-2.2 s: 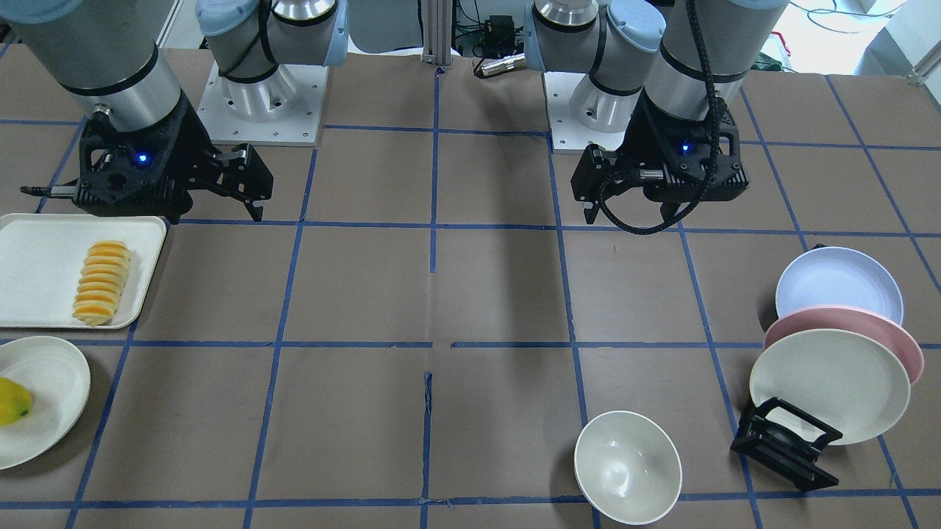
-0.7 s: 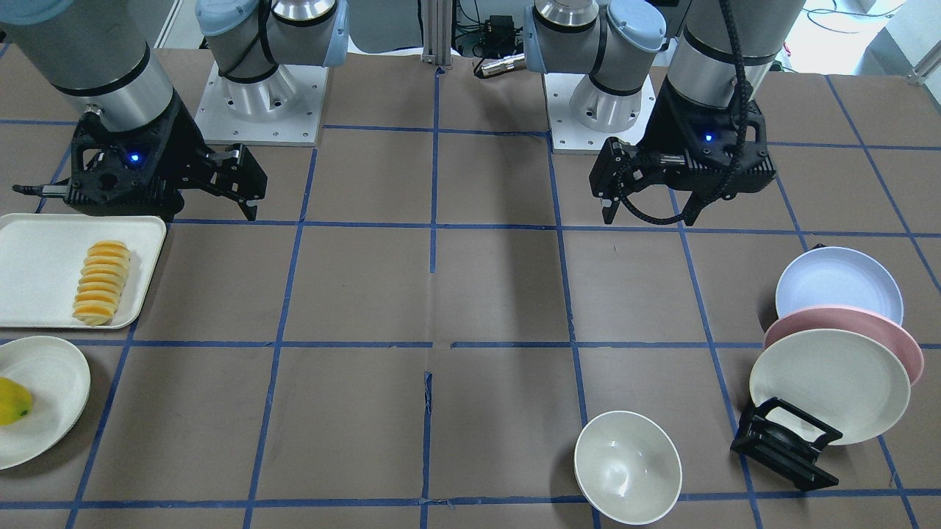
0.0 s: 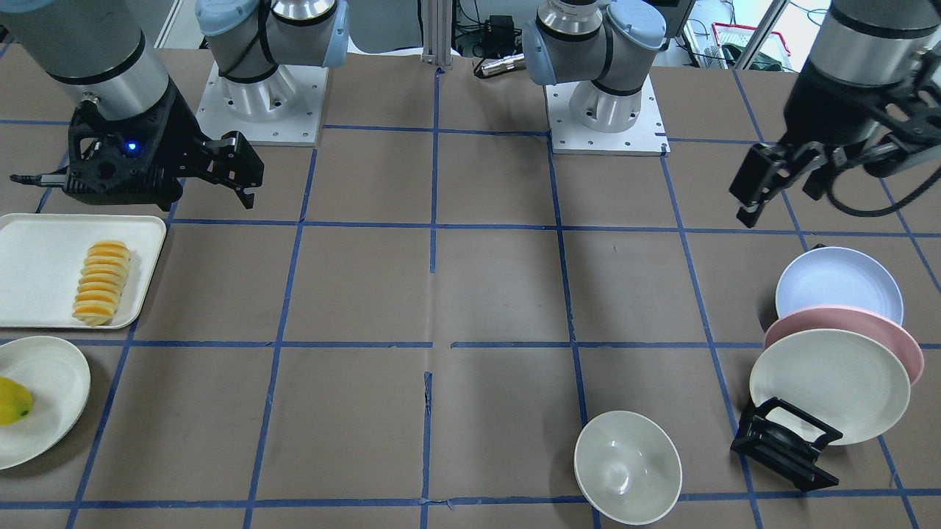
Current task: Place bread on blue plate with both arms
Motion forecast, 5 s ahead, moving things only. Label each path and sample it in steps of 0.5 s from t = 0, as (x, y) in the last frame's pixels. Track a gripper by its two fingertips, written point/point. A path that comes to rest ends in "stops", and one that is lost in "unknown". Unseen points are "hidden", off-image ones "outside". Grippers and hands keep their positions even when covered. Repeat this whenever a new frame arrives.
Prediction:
blue plate: (840, 292) (840, 292) (840, 292) (840, 292) (840, 292) (840, 292) (844, 292) (849, 291) (864, 276) (853, 266) (804, 262)
robot's left gripper: (803, 199)/(742, 223) (902, 171)/(861, 209) outside/(923, 208) (932, 201)/(920, 239) (884, 226)/(873, 261) (877, 242)/(868, 269) (871, 259)/(868, 265) (873, 262)/(873, 262) (889, 241)/(889, 241) (930, 182)/(930, 182) (929, 162)/(929, 162)
robot's right gripper: (250, 205)/(176, 208) (186, 211)/(111, 212) (118, 215)/(55, 218) (142, 245)/(87, 248) (137, 262)/(83, 262) (139, 267)/(87, 268) (135, 272)/(86, 274) (119, 275)/(104, 276) (109, 272)/(98, 273) (92, 271)/(85, 272) (66, 272)/(57, 273)

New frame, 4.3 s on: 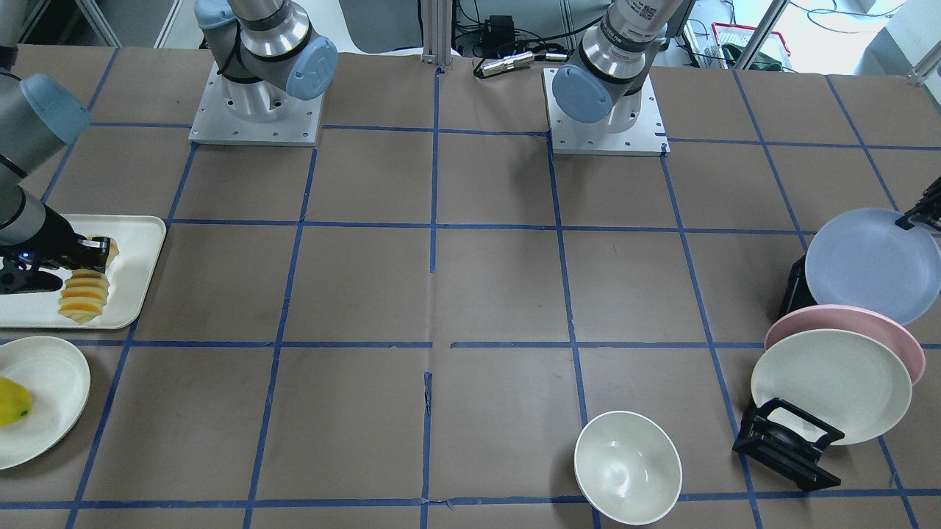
ridged yellow bread loaf: (88, 281) (91, 282) (94, 284) (123, 286) (178, 287) (218, 287) (247, 285) (330, 304) (373, 320) (404, 335) (435, 350)
blue plate: (873, 267) (824, 264) (774, 260) (674, 285) (523, 336) (454, 363) (449, 371) stops
robot's left gripper: (915, 207)/(915, 207) (939, 162)/(939, 162) (876, 191)/(876, 191) (695, 256)/(695, 256) (532, 314)/(532, 314) (501, 336)/(501, 336) (519, 345)/(495, 353) (609, 327)/(555, 339) (666, 271)/(604, 284) (677, 246)/(613, 259) (682, 243)/(617, 256)
robot's right gripper: (102, 271)/(93, 272) (74, 270)/(65, 271) (87, 272)/(78, 274) (167, 269)/(158, 271) (210, 270)/(201, 272) (225, 267)/(216, 269) (257, 265)/(248, 266) (361, 288)/(353, 289) (449, 323)/(442, 325) (458, 325)/(448, 328) (462, 326)/(412, 339)

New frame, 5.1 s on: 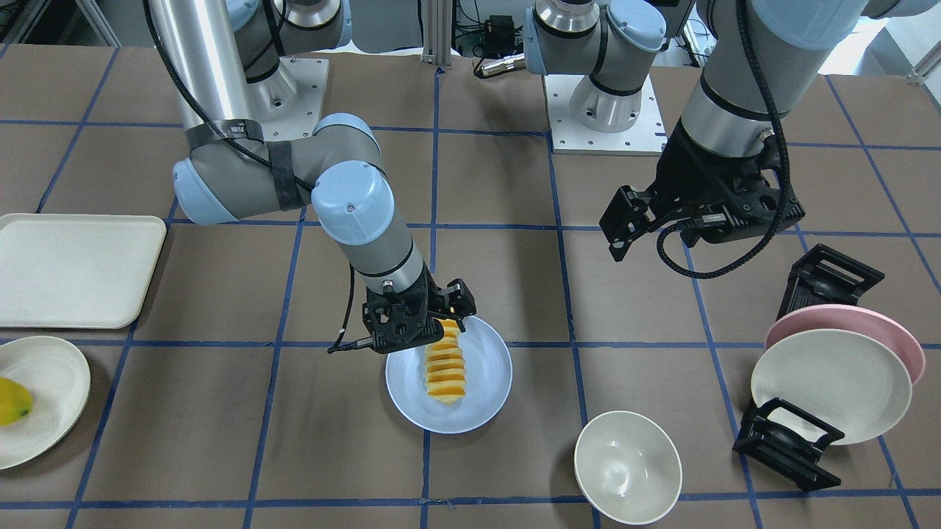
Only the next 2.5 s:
robot's right gripper: (455, 326)/(401, 339) (366, 317)/(305, 327) (285, 248)/(208, 257) (275, 222)/(198, 234) stops

